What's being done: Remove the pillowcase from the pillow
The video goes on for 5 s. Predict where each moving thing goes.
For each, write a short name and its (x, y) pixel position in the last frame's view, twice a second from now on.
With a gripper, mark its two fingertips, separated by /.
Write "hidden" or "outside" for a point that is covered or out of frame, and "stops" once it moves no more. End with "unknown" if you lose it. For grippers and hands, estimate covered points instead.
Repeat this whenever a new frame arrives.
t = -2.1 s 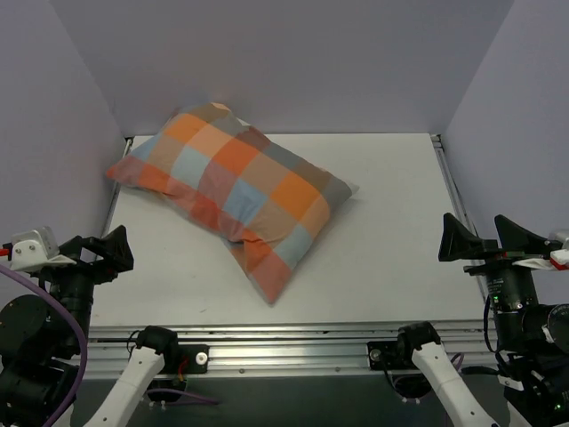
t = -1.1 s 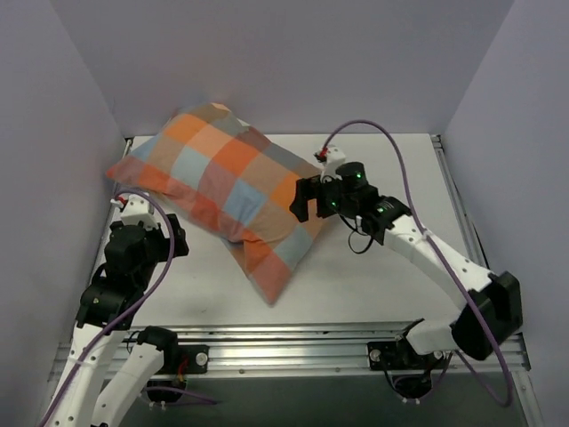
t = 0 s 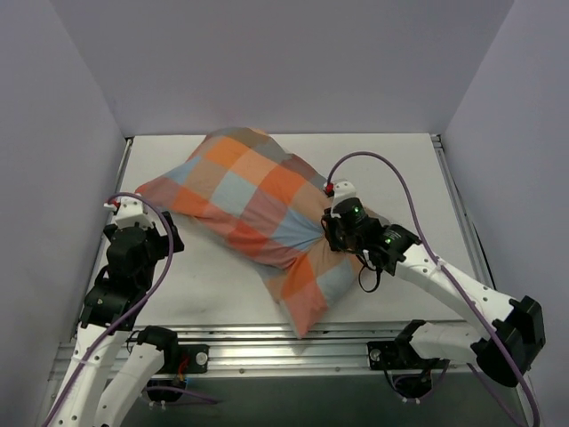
orange and blue checked pillowcase: (269, 218) (280, 223) (280, 222) (279, 211) (274, 222) (279, 221) (303, 215) stops
white pillow: hidden hidden hidden hidden (273, 215) (279, 214) (302, 210) stops
robot's left gripper: (141, 235)/(175, 227) (168, 202)/(201, 198) (198, 169)/(225, 164) (212, 224)/(237, 214) (193, 220)/(224, 217) (222, 221)/(250, 217) (234, 198)/(262, 193) (153, 218)/(183, 206) (146, 228)/(176, 215) stops
robot's right gripper: (328, 235)/(328, 235) (321, 245)/(352, 241) (306, 266)/(334, 262) (328, 195)/(356, 200) (303, 191)/(332, 189) (294, 250)/(323, 241) (281, 258)/(309, 239) (243, 287)/(261, 261) (233, 292)/(243, 270) (233, 277)/(239, 265) (233, 281)/(240, 267)

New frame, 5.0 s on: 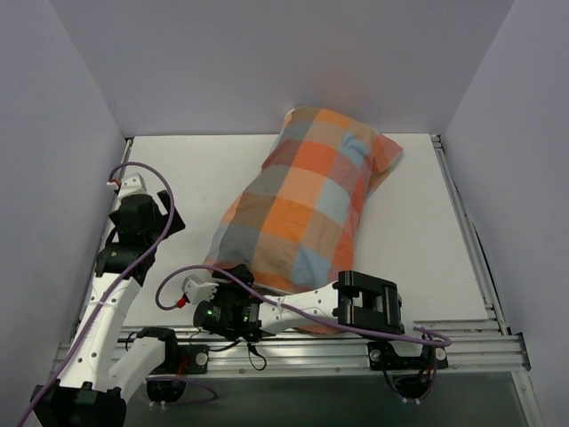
orange and blue checked pillowcase: (303, 215) (303, 215) (303, 215) (304, 216) (305, 216) (305, 216) (305, 215) (305, 213) (305, 213) (311, 210) (314, 209)
robot's left gripper: (145, 228)/(175, 215) (147, 228)/(177, 215) (155, 227)/(186, 216) (176, 234)/(205, 226) (215, 254)/(236, 249) (221, 261)/(241, 255) (201, 244)/(220, 233) (209, 240)/(225, 228) (209, 246)/(227, 231) (232, 235)/(247, 224) (246, 238)/(257, 227)
robot's right gripper: (233, 281)/(239, 267) (241, 270)/(241, 270) (235, 252)/(235, 252) (249, 217)/(249, 217) (243, 206)/(243, 206) (238, 213)/(238, 213) (239, 216)/(239, 216) (237, 217)/(237, 217) (236, 218)/(236, 218) (250, 210)/(250, 210) (252, 211)/(252, 211)

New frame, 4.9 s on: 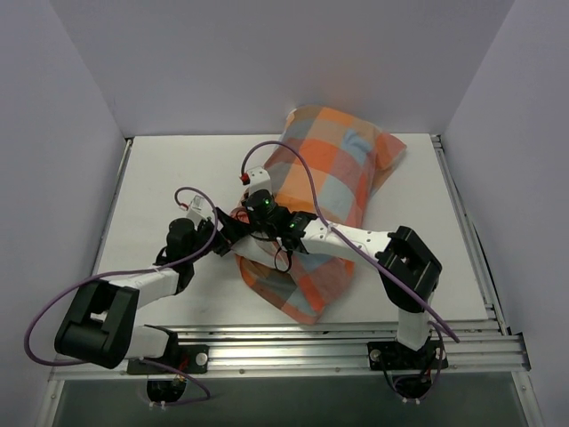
orange and blue checked pillowcase: (314, 209) (313, 210) (313, 210) (313, 210) (313, 210) (313, 210) (313, 210) (309, 216) (308, 225) (308, 220) (308, 217)
white pillow: (310, 203) (310, 203) (310, 203) (310, 203) (310, 203) (310, 203) (310, 203) (306, 206) (305, 213) (305, 208) (305, 208)
robot's left gripper: (244, 237)/(256, 226) (230, 239)/(246, 228) (222, 255)/(241, 242) (232, 252)/(249, 238) (236, 249)/(251, 235) (235, 252)/(251, 239) (244, 247)/(255, 237) (248, 238)/(248, 238) (249, 232)/(249, 232) (249, 215)/(250, 214) (246, 221)/(247, 221)
robot's right gripper: (252, 212)/(252, 212) (252, 210)/(252, 210) (250, 211)/(250, 211) (250, 212)/(250, 212) (250, 212)/(250, 212) (252, 209)/(252, 209) (253, 209)/(253, 209) (270, 188)/(270, 188) (301, 180)/(312, 179) (273, 203)/(302, 192) (279, 211)/(279, 210)

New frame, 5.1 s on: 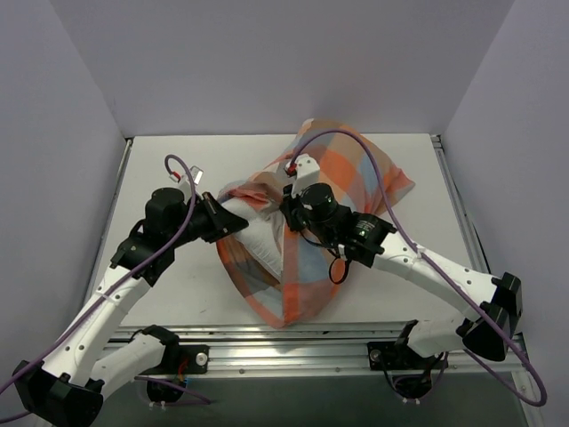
orange and blue checked pillowcase: (309, 217) (314, 211) (317, 199) (319, 192) (315, 184) (317, 183) (318, 183) (320, 178) stops
white pillow: (305, 208) (304, 206) (307, 196) (307, 192) stops
robot's left gripper: (246, 222)/(246, 222) (248, 232)/(248, 231) (252, 211)/(252, 211) (249, 209)/(250, 209) (224, 204)/(224, 203) (241, 204)/(241, 204) (240, 201)/(240, 201) stops
robot's right gripper: (283, 207)/(283, 207) (318, 187)/(320, 187) (296, 210)/(322, 208) (318, 254)/(328, 254) (340, 259)/(340, 259) (294, 259)/(313, 256) (280, 266)/(299, 261) (314, 275)/(332, 276) (292, 276)/(314, 271) (289, 280)/(316, 276) (294, 281)/(318, 278)

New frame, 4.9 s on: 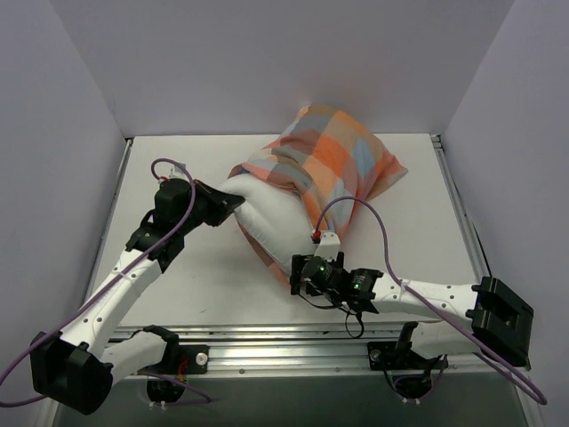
orange and blue checked pillowcase: (321, 177) (321, 176) (320, 176) (318, 177) (316, 177) (315, 177) (313, 176) (314, 175) (306, 179) (309, 189) (310, 191)
white pillow: (306, 189) (306, 189) (304, 187) (301, 190) (297, 193) (294, 194) (294, 194) (290, 192) (287, 204) (291, 219) (291, 221)
robot's left gripper: (241, 198)/(241, 197) (237, 193)/(237, 192) (230, 190)/(231, 188) (218, 216)/(230, 195) (219, 247)/(244, 237) (253, 259)/(280, 255) (269, 261)/(274, 260) (257, 241)/(258, 241) (244, 257)/(244, 257) (225, 280)/(250, 276) (203, 240)/(234, 240)
robot's right gripper: (293, 281)/(319, 278) (299, 280)/(323, 279) (310, 279)/(321, 279) (305, 281)/(314, 280) (293, 276)/(301, 275) (288, 275)/(296, 274) (287, 275)/(294, 273) (299, 252)/(299, 252) (328, 209)/(328, 209) (333, 232)/(347, 234) (312, 198)/(339, 190)

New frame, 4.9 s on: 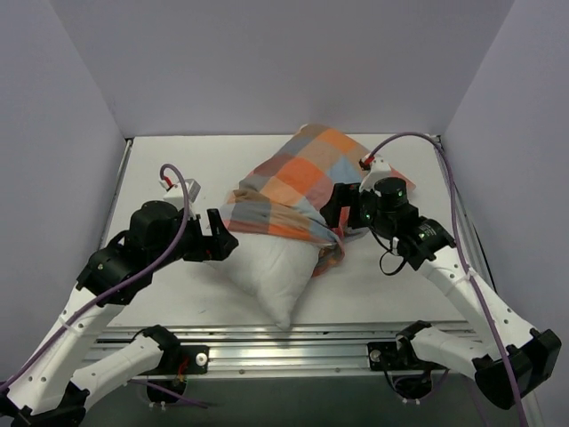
orange and blue checked pillowcase: (310, 191) (310, 191) (315, 190) (336, 195) (347, 212) (349, 220) (348, 220) (347, 219) (340, 217) (319, 236) (314, 243)
white pillow: (291, 221) (291, 221) (295, 218) (292, 223) (289, 237) (285, 242) (283, 244) (282, 243) (275, 229) (248, 244) (244, 248)
robot's left gripper: (206, 241)/(237, 242) (200, 245)/(230, 243) (231, 247)/(232, 247) (222, 233)/(222, 233) (206, 244)/(206, 244) (202, 212)/(232, 213) (251, 248)/(280, 264) (264, 254)/(269, 256) (246, 228)/(247, 228) (186, 225)/(186, 225) (220, 259)/(220, 259)
robot's right gripper: (322, 212)/(349, 207) (257, 200)/(280, 182) (248, 209)/(255, 199) (306, 164)/(306, 164) (346, 168)/(346, 168) (337, 164)/(363, 165) (330, 224)/(356, 223) (315, 245)/(339, 242) (332, 225)/(332, 225) (418, 195)/(418, 195) (346, 211)/(359, 213)

